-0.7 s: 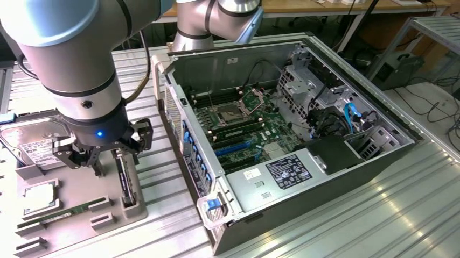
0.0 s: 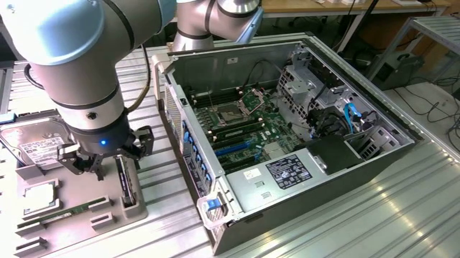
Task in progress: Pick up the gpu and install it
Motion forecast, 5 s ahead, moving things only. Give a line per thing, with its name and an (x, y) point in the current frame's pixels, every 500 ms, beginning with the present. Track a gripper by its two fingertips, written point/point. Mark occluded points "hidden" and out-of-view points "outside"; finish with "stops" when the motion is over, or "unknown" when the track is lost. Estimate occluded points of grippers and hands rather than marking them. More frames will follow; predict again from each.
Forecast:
gripper: (136, 167)/(103, 176) (136, 168)/(104, 178) (136, 168)/(104, 178) (137, 168)/(104, 177) (136, 167)/(104, 176) (137, 167)/(104, 177) (135, 168)/(107, 176) (133, 169)/(109, 176) (132, 170)/(113, 176) (132, 171)/(113, 176) (128, 172)/(118, 175)

